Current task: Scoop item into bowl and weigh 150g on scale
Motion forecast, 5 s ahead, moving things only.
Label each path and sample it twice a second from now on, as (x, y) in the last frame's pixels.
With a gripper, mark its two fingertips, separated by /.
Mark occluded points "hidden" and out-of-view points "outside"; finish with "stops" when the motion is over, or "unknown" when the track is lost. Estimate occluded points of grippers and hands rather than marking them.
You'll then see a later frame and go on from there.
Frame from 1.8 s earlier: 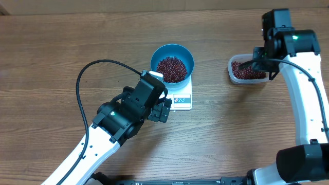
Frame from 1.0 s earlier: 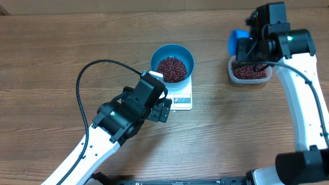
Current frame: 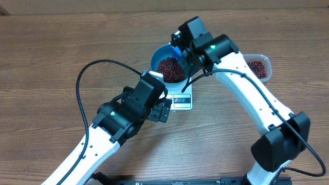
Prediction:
blue measuring scoop: (179, 53) (176, 57) (173, 61) (170, 63) (171, 65) (173, 67) (179, 66) (186, 63) (186, 57) stops
robot's right gripper: (189, 62)/(190, 62) (188, 66)/(188, 66) (185, 72)/(185, 72) (180, 75)/(181, 75) (184, 72)/(184, 72) (182, 74)/(182, 74) (193, 66)/(193, 66) (198, 67)/(198, 67) stops

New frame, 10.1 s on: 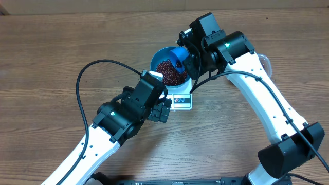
blue measuring scoop: (182, 60) (181, 62) (183, 60) (183, 60) (186, 60) (209, 51) (243, 51) (262, 52) hidden (250, 53) (256, 67)
robot's right gripper: (191, 67)/(191, 67) (191, 68)/(191, 68) (192, 68)/(192, 67) (192, 68)/(192, 67) (193, 67)/(193, 67) (217, 59)/(217, 59) (254, 59)/(254, 59) (264, 63)/(264, 63) (265, 67)/(265, 67) (253, 65)/(253, 65) (258, 74)/(258, 74)

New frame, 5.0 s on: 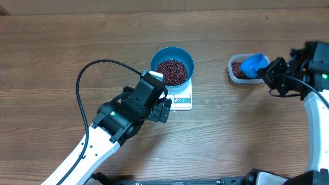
blue measuring scoop: (256, 67) (253, 69) (251, 71) stops
robot's right gripper: (258, 74)/(258, 74) (252, 80)/(253, 81) (253, 79)/(257, 94) (254, 83)/(266, 95) (214, 120)/(239, 112) (214, 123)/(240, 114) (240, 99)/(270, 93) (233, 106)/(263, 97) (230, 108)/(257, 100) stops

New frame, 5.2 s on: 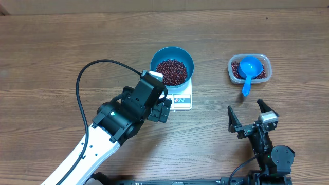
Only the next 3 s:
robot's left gripper: (137, 96)/(164, 104) (119, 97)/(149, 103) (97, 114)/(123, 113) stops

